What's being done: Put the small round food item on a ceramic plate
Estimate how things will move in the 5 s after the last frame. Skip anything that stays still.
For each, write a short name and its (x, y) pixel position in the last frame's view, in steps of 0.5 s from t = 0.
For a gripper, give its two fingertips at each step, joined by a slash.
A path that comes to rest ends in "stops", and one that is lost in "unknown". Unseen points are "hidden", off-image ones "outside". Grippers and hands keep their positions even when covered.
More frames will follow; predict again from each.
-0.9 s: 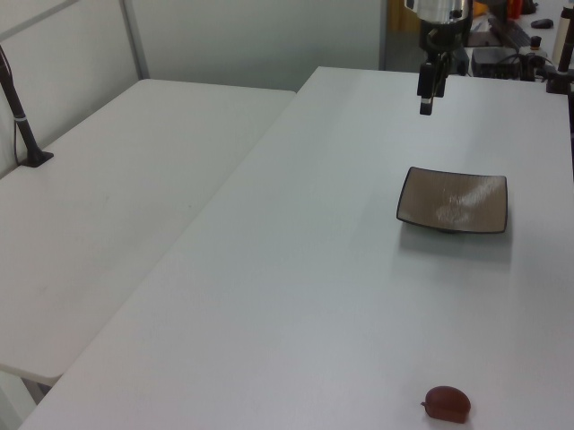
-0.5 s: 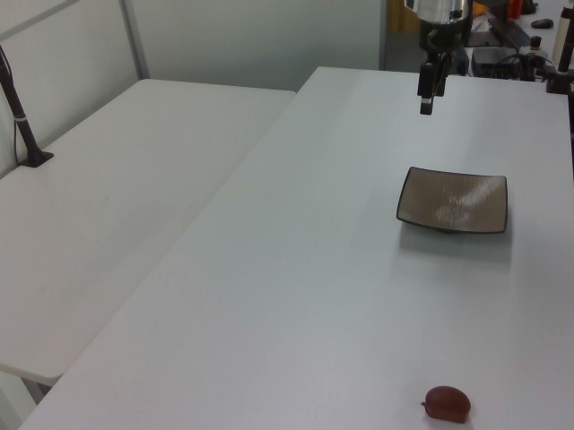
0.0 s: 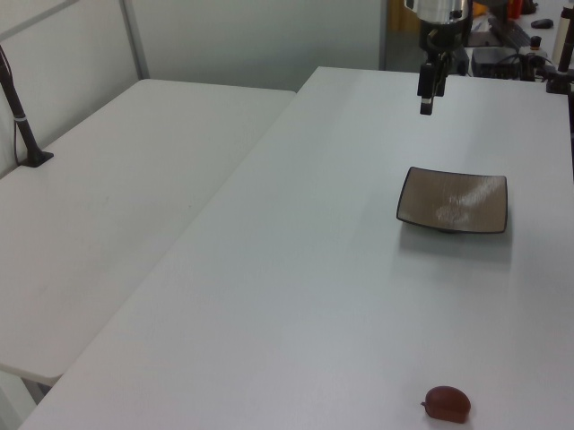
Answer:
small reddish-brown chestnut: (447, 404) (447, 404) (447, 404) (447, 404) (447, 404) (447, 404) (446, 402) (429, 379) (421, 303) (431, 225) (431, 204)
gripper: (439, 97)/(427, 115) (429, 113)/(420, 133) (413, 147)/(410, 170) (407, 207)/(411, 234) (421, 289)/(431, 322) (436, 355)/(447, 397) (441, 390)/(451, 427) (427, 388)/(429, 399) (416, 310)/(416, 320) (429, 221)/(430, 229) (430, 195)/(430, 205)

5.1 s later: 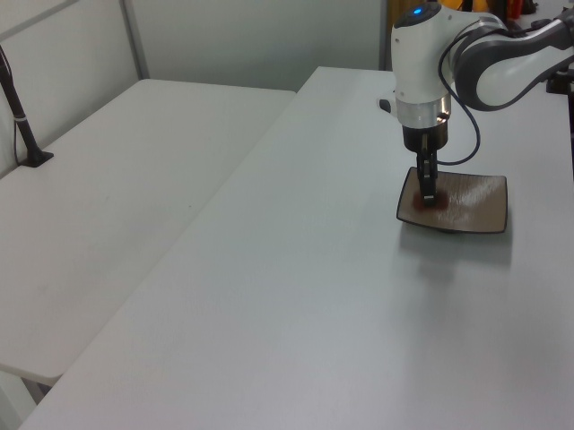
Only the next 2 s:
small reddish-brown chestnut: (430, 200) (456, 206) stops
gripper: (430, 190)/(431, 205) (431, 180)/(430, 200) (437, 152)/(431, 178) (438, 97)/(423, 114) (430, 100)/(416, 116)

